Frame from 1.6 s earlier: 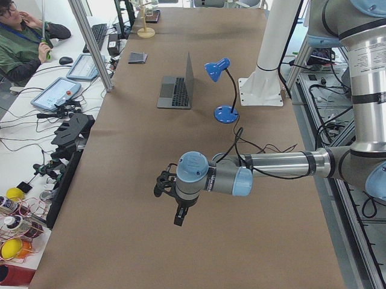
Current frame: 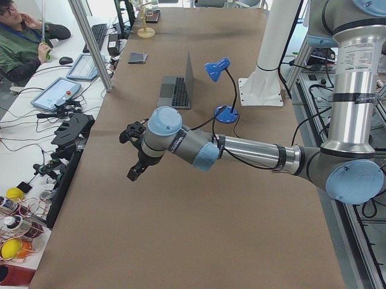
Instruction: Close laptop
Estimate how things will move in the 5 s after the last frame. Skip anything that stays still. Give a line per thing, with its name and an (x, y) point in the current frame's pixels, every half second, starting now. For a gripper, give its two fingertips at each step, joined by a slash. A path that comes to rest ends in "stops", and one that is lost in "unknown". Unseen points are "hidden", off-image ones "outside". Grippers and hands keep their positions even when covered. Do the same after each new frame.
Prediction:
left gripper: (131, 180)/(130, 177) (145, 150)/(143, 148) (158, 120)/(157, 118) (172, 91)/(171, 89) (177, 84)/(177, 82) (182, 81)/(182, 79) (186, 77)/(186, 75) (188, 76)/(188, 74) (188, 76)/(188, 74) (186, 77)/(186, 75) (183, 78)/(183, 76)
right gripper: outside outside outside (199, 22)/(200, 21) (201, 29)/(202, 28) (203, 36)/(204, 35) (205, 44)/(206, 43) (201, 50)/(202, 49) (196, 55)/(197, 54) (190, 57)/(191, 56) (185, 58)/(186, 57)

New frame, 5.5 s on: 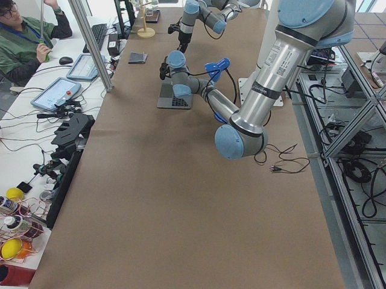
left gripper: (179, 78)/(179, 76) (174, 79)/(174, 77) (170, 82)/(170, 80) (165, 86)/(165, 84) (162, 90)/(162, 88) (162, 97)/(162, 95) (161, 103)/(162, 101) (161, 103)/(161, 101) (159, 105)/(159, 102) (156, 111)/(153, 108) (153, 120)/(148, 117)
right gripper: (180, 58)/(182, 57) (174, 60)/(176, 59) (171, 63)/(173, 62) (169, 67)/(170, 66) (167, 70)/(168, 69) (168, 73)/(169, 72) (168, 76)/(169, 75) (168, 73)/(169, 72) (169, 65)/(170, 64) (174, 50)/(176, 49) (179, 37)/(181, 36)

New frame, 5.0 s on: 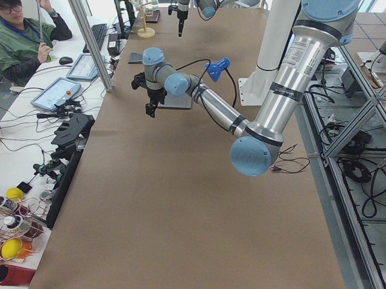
left gripper: (153, 117)/(148, 114) (152, 152)/(145, 149) (150, 186)/(143, 185) (151, 205)/(145, 204) (155, 204)/(153, 204) (158, 204)/(160, 203) (161, 204)/(165, 202) stops

